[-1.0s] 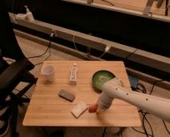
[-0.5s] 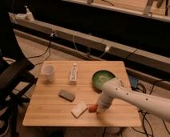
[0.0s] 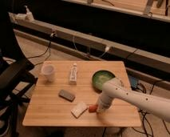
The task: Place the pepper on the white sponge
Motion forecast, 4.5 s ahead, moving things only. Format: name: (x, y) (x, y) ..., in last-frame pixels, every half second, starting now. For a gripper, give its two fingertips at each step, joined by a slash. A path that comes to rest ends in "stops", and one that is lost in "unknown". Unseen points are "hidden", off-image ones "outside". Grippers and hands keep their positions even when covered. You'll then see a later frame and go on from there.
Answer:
red pepper: (94, 108) (94, 111) (92, 110) (89, 109) (87, 108) (83, 107) (77, 107) (72, 107) (74, 107) (75, 105)
robot's right gripper: (98, 114)/(98, 110) (98, 116)/(98, 109) (98, 111)/(98, 110) (94, 107)/(94, 105) (93, 111)/(92, 103) (89, 107)/(89, 106) (79, 107)/(79, 106) (77, 113)/(76, 102) (79, 115)/(78, 97) (79, 112)/(78, 101)

